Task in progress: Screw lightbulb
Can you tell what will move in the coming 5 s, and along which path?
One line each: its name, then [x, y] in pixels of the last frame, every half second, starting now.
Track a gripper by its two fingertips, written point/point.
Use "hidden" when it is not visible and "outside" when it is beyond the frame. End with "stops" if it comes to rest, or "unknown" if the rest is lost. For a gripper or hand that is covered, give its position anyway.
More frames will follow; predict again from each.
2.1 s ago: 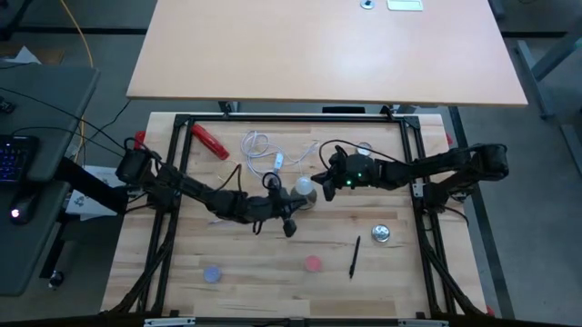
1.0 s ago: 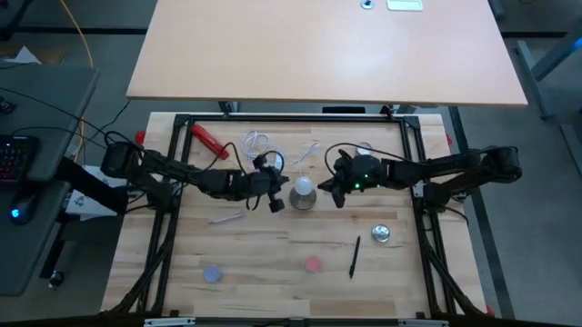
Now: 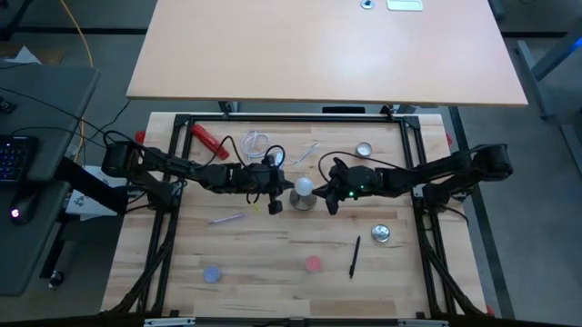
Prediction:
robot's left gripper: [293, 185]/[293, 185] [294, 192]/[294, 192] [300, 193]/[300, 193] [295, 190]/[295, 190] [294, 180]/[294, 180] [295, 180]/[295, 180] [296, 184]/[296, 184] [303, 193]/[303, 193] [288, 172]/[288, 172] [298, 175]/[298, 175] [306, 179]/[306, 179]
robot's right gripper: [312, 192]/[312, 192] [312, 186]/[312, 186] [312, 176]/[312, 176] [311, 183]/[311, 183] [312, 196]/[312, 196] [313, 192]/[313, 192] [313, 184]/[313, 184] [313, 168]/[313, 168] [321, 172]/[321, 172] [320, 197]/[320, 197] [316, 195]/[316, 195]

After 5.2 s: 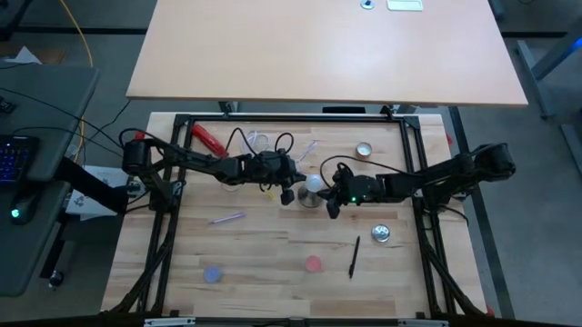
robot's left gripper: [305, 179]/[305, 179] [306, 190]/[306, 190] [306, 201]/[306, 201] [295, 179]/[295, 179] [302, 170]/[302, 170] [304, 178]/[304, 178] [304, 184]/[304, 184] [299, 184]/[299, 184] [301, 193]/[301, 193] [295, 165]/[295, 165] [305, 173]/[305, 173]
robot's right gripper: [317, 193]/[317, 193] [318, 194]/[318, 194] [317, 187]/[317, 187] [317, 191]/[317, 191] [315, 191]/[315, 191] [315, 189]/[315, 189] [315, 191]/[315, 191] [315, 185]/[315, 185] [312, 172]/[312, 172] [319, 175]/[319, 175] [317, 198]/[317, 198]

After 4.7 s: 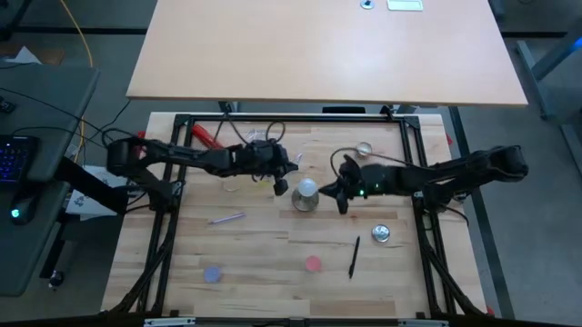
robot's left gripper: [297, 167]/[297, 167] [306, 173]/[306, 173] [307, 178]/[307, 178] [303, 183]/[303, 183] [300, 189]/[300, 189] [304, 201]/[304, 201] [291, 173]/[291, 173] [307, 171]/[307, 171] [312, 177]/[312, 177] [310, 182]/[310, 182] [304, 187]/[304, 187]
robot's right gripper: [318, 189]/[318, 189] [313, 198]/[313, 198] [308, 199]/[308, 199] [311, 196]/[311, 196] [314, 187]/[314, 187] [317, 168]/[317, 168] [328, 157]/[328, 157] [325, 206]/[325, 206] [311, 209]/[311, 209] [308, 202]/[308, 202] [319, 197]/[319, 197]

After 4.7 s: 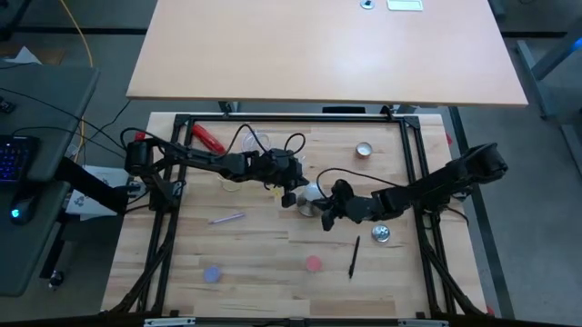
robot's left gripper: [308, 185]/[308, 185] [299, 194]/[299, 194] [286, 194]/[286, 194] [314, 158]/[314, 158] [320, 175]/[320, 175] [314, 181]/[314, 181] [297, 186]/[297, 186] [273, 205]/[273, 205] [290, 170]/[290, 170] [309, 168]/[309, 168] [312, 176]/[312, 176]
robot's right gripper: [312, 200]/[312, 200] [325, 188]/[325, 188] [330, 173]/[330, 173] [322, 204]/[322, 204] [310, 208]/[310, 208] [308, 200]/[308, 200] [310, 198]/[310, 198] [328, 181]/[328, 181] [332, 185]/[332, 185] [308, 200]/[308, 200] [306, 194]/[306, 194]

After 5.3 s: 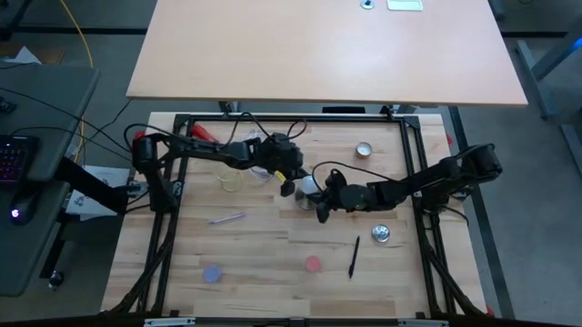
white light bulb: [309, 185] [318, 195] [328, 205] [341, 216] [340, 210] [339, 208] [341, 213] [341, 212] [339, 208] [340, 211] [341, 213]
robot's left gripper: [309, 178]/[309, 178] [291, 189]/[291, 189] [275, 195]/[275, 195] [267, 189]/[267, 189] [261, 188]/[261, 188] [238, 179]/[238, 179] [240, 190]/[240, 190] stops
robot's right gripper: [307, 195]/[307, 195] [318, 183]/[318, 183] [333, 163]/[333, 163] [346, 202]/[347, 197] [360, 211]/[362, 201] [359, 209]/[359, 208] [354, 202]/[354, 202] [350, 197]/[350, 197] [351, 190]/[351, 190] [350, 186]/[350, 186] [361, 191]/[361, 191]

